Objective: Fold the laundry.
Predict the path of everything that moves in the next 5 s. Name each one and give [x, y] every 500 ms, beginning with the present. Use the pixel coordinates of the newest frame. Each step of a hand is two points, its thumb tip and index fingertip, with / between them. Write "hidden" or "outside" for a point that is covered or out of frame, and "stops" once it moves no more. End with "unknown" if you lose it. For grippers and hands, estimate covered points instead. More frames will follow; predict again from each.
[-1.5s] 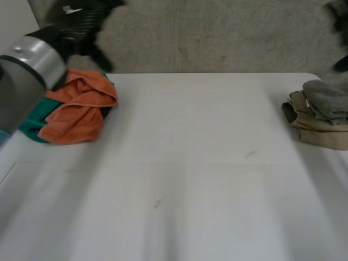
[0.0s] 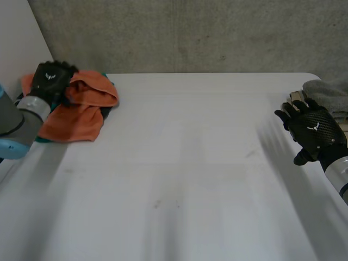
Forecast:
orange towel: [72, 105] [113, 121] [154, 136] [196, 152] [196, 152] [196, 152] [204, 154] [189, 134] [181, 124] [186, 134] [190, 137]
left robot hand: [70, 104]/[77, 70] [109, 102]/[120, 58] [149, 99]/[163, 47] [189, 97]/[206, 35] [134, 166]/[150, 129] [141, 156]/[148, 132] [138, 114]/[141, 104] [123, 73]/[125, 64] [105, 85]/[106, 75] [104, 101]/[105, 93] [104, 102]/[106, 94]
right robot hand: [297, 162]/[276, 112] [299, 159]/[280, 108] [301, 157]/[284, 105] [303, 154]/[288, 101] [256, 191]/[233, 142] [257, 197]/[234, 148] [263, 171]/[249, 122] [256, 127]/[252, 100] [248, 111]/[235, 90] [257, 139]/[244, 99] [252, 165]/[256, 128]

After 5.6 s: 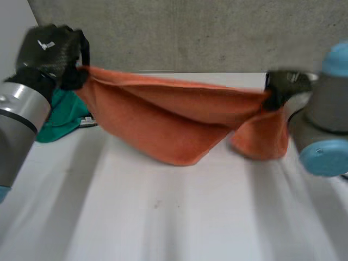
orange towel: [182, 114] [191, 145] [184, 92] [190, 102] [194, 116] [190, 131] [188, 105] [184, 58] [190, 118] [191, 121] [197, 158]
left robot hand: [85, 74]/[86, 65] [91, 106]/[92, 97] [85, 54]/[87, 45] [85, 88]/[85, 80] [75, 90]/[76, 82] [69, 101]/[71, 93] [71, 95]/[72, 85] [68, 69]/[69, 59] [77, 111]/[77, 103] [66, 109]/[67, 100] [67, 135]/[73, 125]
right robot hand: [266, 107]/[266, 91] [275, 129]/[260, 114] [267, 76]/[253, 56] [261, 133]/[249, 112] [282, 137]/[280, 118] [308, 114]/[297, 103] [303, 101]/[288, 87] [290, 81]/[282, 59] [285, 145]/[283, 126] [307, 135]/[301, 123] [322, 139]/[304, 121]

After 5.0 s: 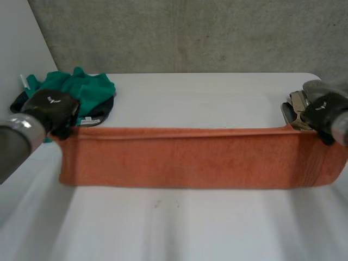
orange towel: [197, 158] [189, 143] [182, 128] [179, 160] [178, 154] [192, 155] [217, 158] [204, 161] [183, 161] [190, 162] [191, 162]
left robot hand: [67, 135]/[73, 125] [75, 143]/[79, 134] [82, 151]/[85, 142] [68, 174]/[76, 164] [83, 139]/[88, 107] [86, 138]/[91, 90] [83, 146]/[89, 96] [85, 141]/[91, 88] [108, 142]/[115, 91] [130, 145]/[142, 92] [117, 140]/[127, 85]
right robot hand: [322, 139]/[304, 121] [303, 143]/[289, 126] [284, 148]/[273, 130] [298, 157]/[284, 138] [283, 135]/[270, 103] [305, 144]/[293, 112] [346, 158]/[337, 137] [251, 131]/[230, 100] [197, 168]/[172, 129] [238, 162]/[222, 132] [188, 164]/[164, 117]

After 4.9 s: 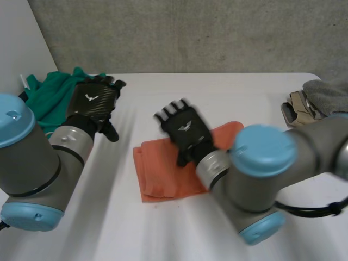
orange towel: [190, 162] [193, 162] [196, 162] [177, 165] [174, 169] [175, 170] [173, 168] [180, 154] [219, 89] [278, 66] [333, 91]
left robot hand: [115, 139]/[124, 84] [127, 144]/[137, 88] [138, 149]/[151, 92] [134, 138]/[143, 80] [152, 159]/[158, 104] [164, 184]/[173, 134] [170, 162]/[193, 109] [174, 142]/[208, 85] [169, 129]/[204, 70] [173, 127]/[209, 66] [183, 136]/[222, 74]
right robot hand: [181, 165]/[156, 115] [219, 160]/[198, 121] [257, 154]/[240, 128] [190, 164]/[167, 129] [196, 167]/[176, 117] [201, 185]/[179, 145] [201, 193]/[176, 150] [207, 183]/[182, 139] [240, 101]/[226, 66] [260, 52]/[253, 22] outside

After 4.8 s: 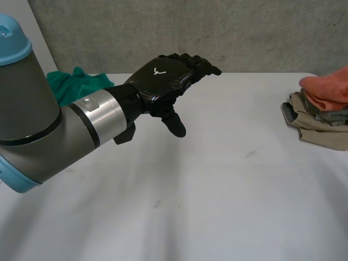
green towel: [63, 103] [63, 103] [63, 103] [63, 103] [63, 104] [63, 104] [84, 84] [177, 162] [166, 160] [170, 158] [171, 177]
left robot hand: [182, 135]/[220, 73] [185, 137]/[225, 74] [99, 95]/[116, 41] [59, 99]/[64, 67] [53, 106]/[56, 73] [57, 116]/[60, 88] [106, 57]/[108, 41] [184, 150]/[204, 103] [105, 171]/[118, 129] [125, 162]/[132, 144] [121, 142]/[127, 128]
right robot hand: outside outside [266, 121]/[243, 70] [267, 147]/[244, 98] [267, 165]/[245, 116] [267, 167]/[245, 119] [273, 165]/[253, 116] [279, 164]/[260, 114] [239, 193]/[220, 145] [229, 179]/[220, 152] [236, 178]/[213, 140]

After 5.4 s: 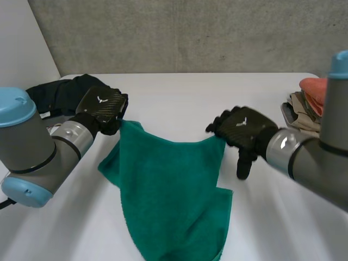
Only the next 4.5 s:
green towel: [171, 193] [171, 139] [173, 94] [178, 93] [181, 135] [181, 135] [183, 122] [186, 109] [188, 82] [190, 34]
left robot hand: [117, 126]/[123, 115] [112, 76]/[117, 62] [108, 65]/[114, 45] [104, 114]/[114, 87] [96, 169]/[110, 134] [96, 171]/[109, 148] [78, 135]/[88, 114] [60, 98]/[66, 81] [49, 76]/[53, 61] outside
right robot hand: [241, 177]/[207, 130] [243, 95]/[224, 65] [251, 58]/[241, 37] [268, 97]/[258, 78] [282, 150]/[275, 136] [283, 153]/[275, 139] [299, 131]/[290, 115] [315, 109]/[304, 91] [324, 95]/[313, 76] outside

